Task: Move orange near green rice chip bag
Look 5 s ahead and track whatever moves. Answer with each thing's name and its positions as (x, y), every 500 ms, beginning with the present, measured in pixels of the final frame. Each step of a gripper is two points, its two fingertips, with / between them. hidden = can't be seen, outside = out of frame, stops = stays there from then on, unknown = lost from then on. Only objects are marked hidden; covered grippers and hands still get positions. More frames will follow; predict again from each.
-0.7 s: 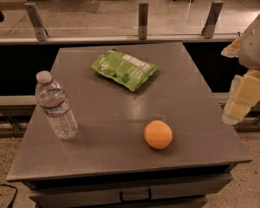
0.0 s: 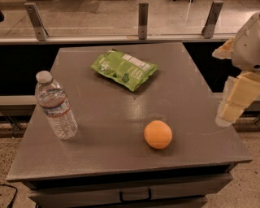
orange: (158, 134) (158, 134) (158, 134) (158, 134) (158, 134) (159, 131) (160, 116) (160, 100) (160, 89) (160, 82) (159, 82)
robot gripper: (221, 124)/(213, 55) (199, 143)/(185, 73) (176, 162)/(158, 92) (169, 158)/(154, 103) (162, 154)/(151, 115) (158, 148)/(149, 120) (158, 132)/(151, 105) (158, 115)/(154, 91) (157, 103)/(155, 82) (155, 94)/(157, 75) (154, 93)/(158, 74)

